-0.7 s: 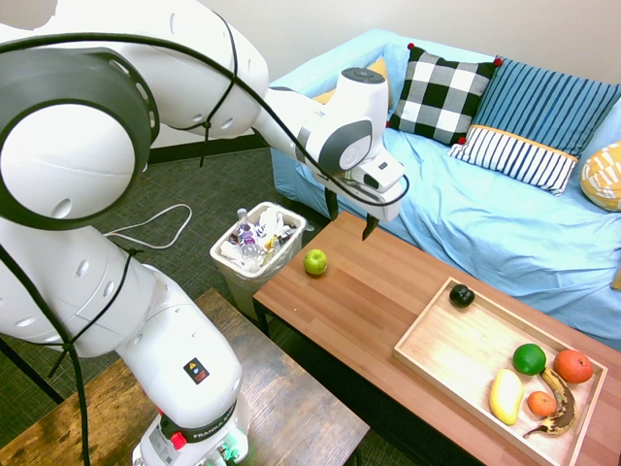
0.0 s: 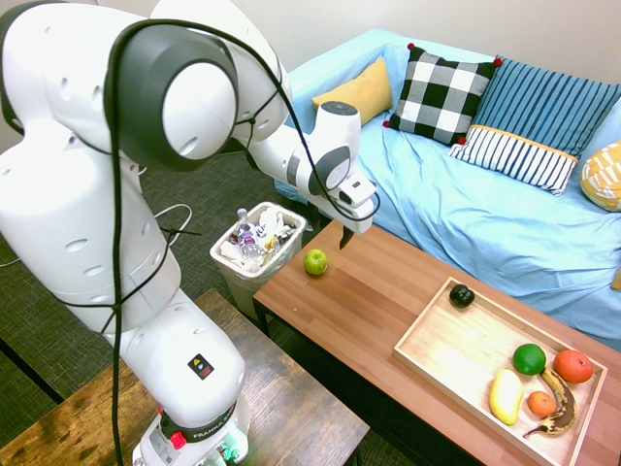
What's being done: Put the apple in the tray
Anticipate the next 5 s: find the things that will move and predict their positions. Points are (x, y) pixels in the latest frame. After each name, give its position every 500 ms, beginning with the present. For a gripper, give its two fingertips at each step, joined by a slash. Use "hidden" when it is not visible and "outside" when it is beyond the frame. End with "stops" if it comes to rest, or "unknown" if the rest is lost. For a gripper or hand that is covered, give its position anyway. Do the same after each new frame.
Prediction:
green apple: (315, 262) (315, 262) (315, 262) (315, 262) (315, 262) (336, 246) (397, 270) (454, 315) (469, 337) (472, 350) (469, 350)
gripper: (344, 243)/(320, 226) (325, 250)/(305, 233) (324, 262)/(305, 246) (327, 272)/(309, 256) (327, 272)/(310, 257) (341, 256)/(326, 243) (412, 273)/(396, 254) (460, 327)/(445, 304) (475, 356)/(462, 331) (475, 366)/(462, 341) (473, 365)/(460, 341)

